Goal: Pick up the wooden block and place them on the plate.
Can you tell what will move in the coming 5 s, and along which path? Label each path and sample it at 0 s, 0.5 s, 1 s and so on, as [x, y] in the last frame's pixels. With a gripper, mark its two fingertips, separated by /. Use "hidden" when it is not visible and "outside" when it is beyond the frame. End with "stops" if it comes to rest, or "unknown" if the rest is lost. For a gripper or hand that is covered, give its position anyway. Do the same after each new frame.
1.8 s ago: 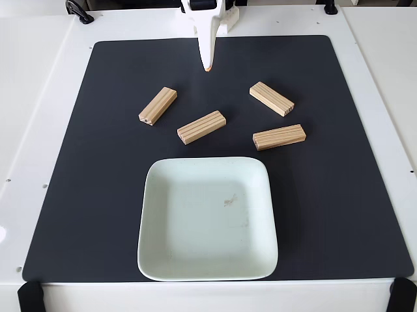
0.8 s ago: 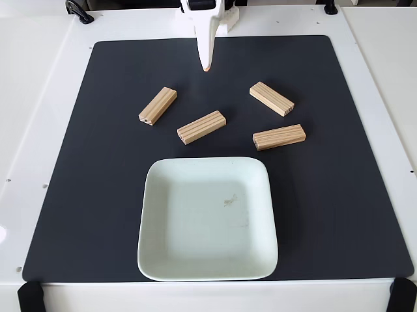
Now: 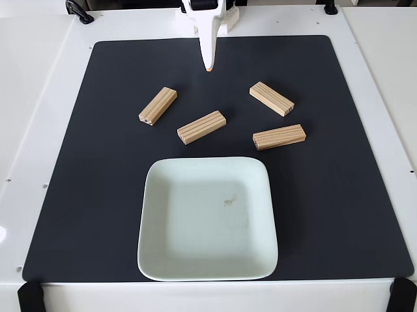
wooden block: [201, 127] [201, 127] [201, 127] [201, 127] [201, 127] [201, 127] [201, 127] [201, 127] [201, 128] [203, 111] [205, 104]
gripper: [209, 72]/[209, 72] [213, 52]/[213, 52] [196, 74]/[196, 74] [198, 95]/[205, 100] [197, 106]/[217, 123] [198, 117]/[218, 137] [200, 120]/[221, 140] [200, 123]/[219, 144] [199, 125]/[204, 132] [197, 127]/[202, 133] [208, 83]/[210, 80]

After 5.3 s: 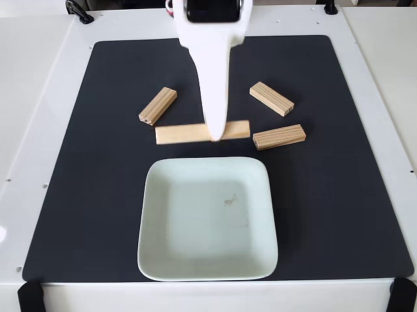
wooden block: [203, 133] [219, 223] [218, 228] [217, 234] [210, 237] [206, 238] stops
gripper: [214, 144]/[214, 144] [227, 226]/[229, 231] [225, 236]/[228, 242] [224, 237]/[226, 243] [216, 238]/[218, 256] [216, 227]/[219, 247] [237, 103]/[258, 109] [219, 44]/[219, 44] [138, 29]/[138, 29] [126, 48]/[126, 48] [136, 81]/[170, 98]

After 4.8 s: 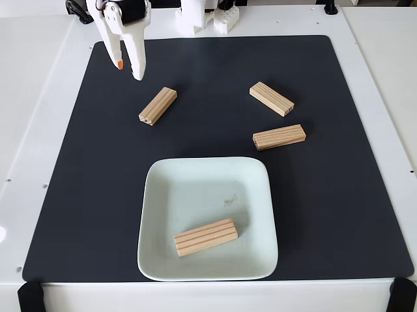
wooden block: [158, 106] [158, 106] [158, 106] [158, 106] [161, 109] [161, 110] [165, 92] [200, 111] [196, 198] [199, 230] [219, 236]
gripper: [122, 71]/[138, 80] [155, 90]/[191, 107] [154, 104]/[188, 121] [158, 105]/[193, 121] [158, 105]/[191, 121] [158, 110]/[166, 114] [164, 93]/[171, 97] [201, 113]/[205, 117] [200, 200]/[202, 205] [203, 235]/[204, 240] [221, 239]/[223, 244]

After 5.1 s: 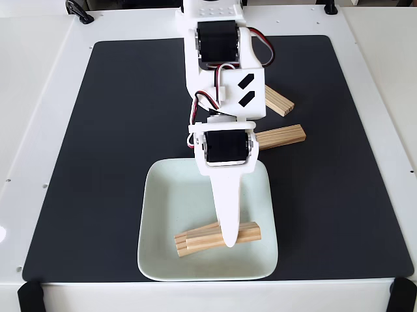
wooden block: [206, 238] [206, 238] [206, 238] [206, 238] [206, 238] [206, 238] [206, 236] [208, 228] stops
wooden block: [223, 236] [207, 237] [204, 237] [204, 237] [205, 239] [204, 241] [199, 245] stops
gripper: [226, 239]/[228, 244] [213, 240]/[214, 245] [209, 240]/[210, 245] [209, 240]/[210, 245] [210, 242]/[210, 247] [210, 244]/[210, 249] [206, 245]/[207, 256] [206, 245]/[206, 258] [231, 167]/[237, 175] [225, 87]/[234, 89] [230, 63]/[230, 63]

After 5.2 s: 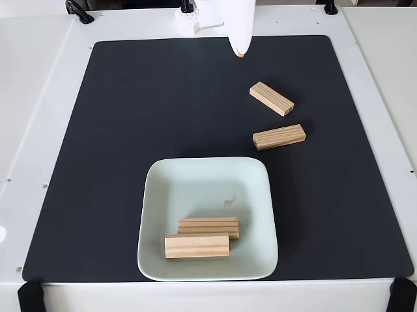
gripper: [242, 55]/[242, 55] [277, 37]/[277, 37] [282, 43]/[282, 43] [287, 53]/[287, 53] [275, 64]/[271, 72] [258, 55]/[241, 72] [256, 67]/[240, 87] [266, 69]/[249, 88] [266, 80]/[249, 98] [272, 87]/[255, 105] [277, 94]/[260, 112]

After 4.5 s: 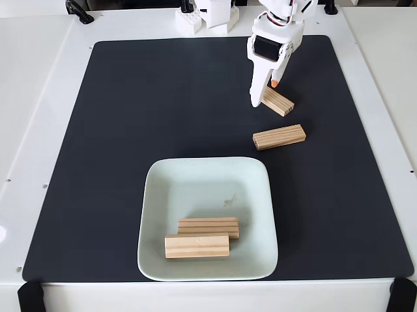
wooden block: [272, 99] [272, 99] [272, 99] [272, 99] [272, 101] [247, 91] [224, 89] [211, 121] [207, 180] [207, 204] [214, 205]
gripper: [272, 87]/[255, 105] [277, 94]/[260, 112] [276, 95]/[259, 114] [277, 97]/[262, 114] [280, 101]/[275, 107] [282, 83]/[278, 88] [225, 86]/[226, 91] [219, 127]/[222, 130] [210, 186]/[212, 192] [215, 208]/[217, 214] [222, 207]/[224, 213]

